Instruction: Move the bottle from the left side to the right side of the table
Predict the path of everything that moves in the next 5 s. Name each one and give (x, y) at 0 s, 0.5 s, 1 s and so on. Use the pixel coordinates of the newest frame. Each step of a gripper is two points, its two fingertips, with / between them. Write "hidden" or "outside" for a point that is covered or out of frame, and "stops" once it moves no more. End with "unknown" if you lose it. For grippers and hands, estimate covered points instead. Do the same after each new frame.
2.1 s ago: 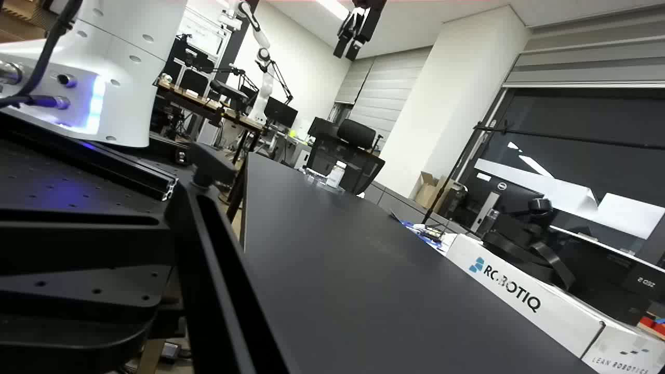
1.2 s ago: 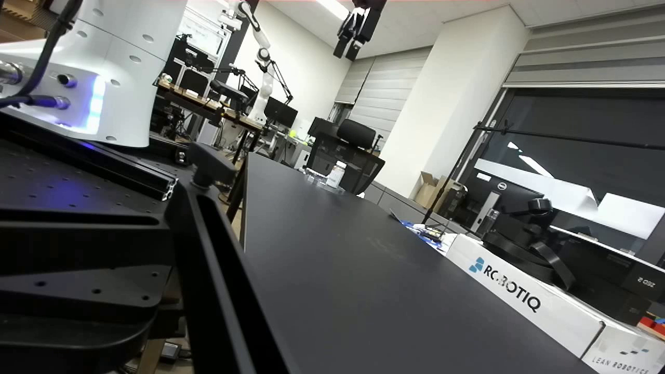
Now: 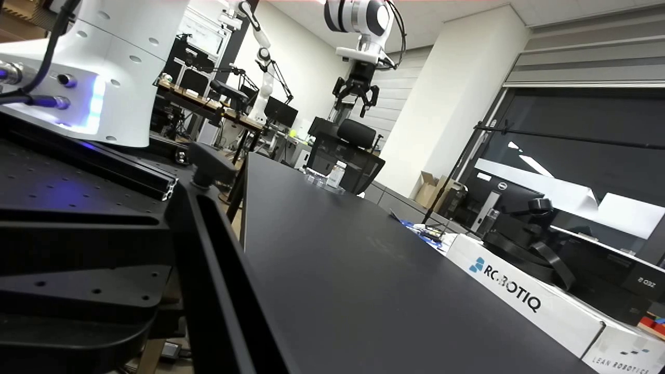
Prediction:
small clear bottle with white label: (336, 175) (336, 175) (336, 175) (336, 175) (336, 175) (336, 175) (336, 175) (336, 175) (336, 175) (342, 169) (359, 158)
gripper: (362, 117)/(339, 110) (360, 127)/(340, 118) (365, 131)/(344, 122) (372, 147)/(352, 138) (354, 152)/(335, 143) (359, 158)/(339, 150) (357, 165)/(338, 156) (352, 166)/(333, 157) (347, 169)/(335, 163) (350, 164)/(341, 160) (367, 151)/(358, 148)

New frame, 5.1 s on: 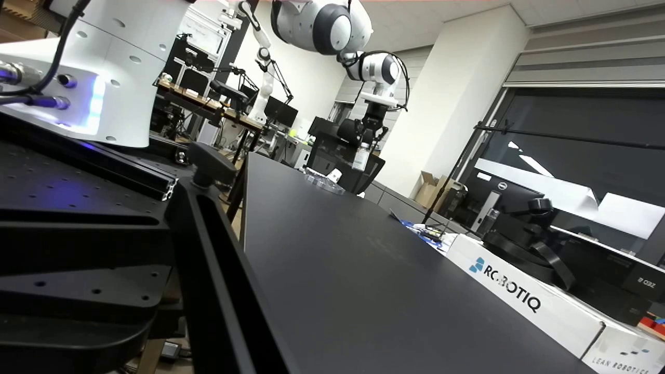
small clear bottle with white label: (362, 157) (374, 150) (378, 149) (378, 149) (392, 147) (409, 146) (427, 143) (434, 142) (442, 155) (452, 173) (462, 205)
gripper: (370, 149)/(360, 146) (383, 140)/(373, 137) (387, 138)/(377, 136) (387, 138)/(377, 136) (392, 139)/(382, 138) (414, 136)/(403, 135) (435, 132)/(425, 131) (441, 131)/(432, 129) (441, 132)/(431, 131) (459, 158)/(449, 156) (469, 192)/(459, 189)

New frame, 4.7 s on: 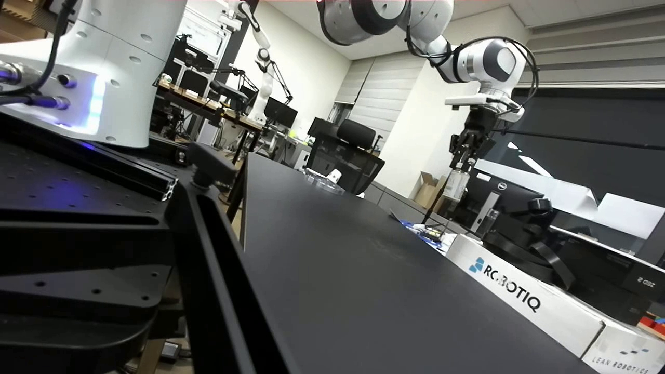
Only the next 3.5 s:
small clear bottle with white label: (456, 184) (464, 214) (463, 234) (460, 243) (456, 252) stops
gripper: (464, 170)/(454, 168) (471, 201)/(461, 197) (469, 220)/(461, 216) (462, 232)/(455, 227) (459, 239)/(453, 235) (462, 241)/(453, 235) (481, 206)/(465, 198) (483, 172)/(466, 167)

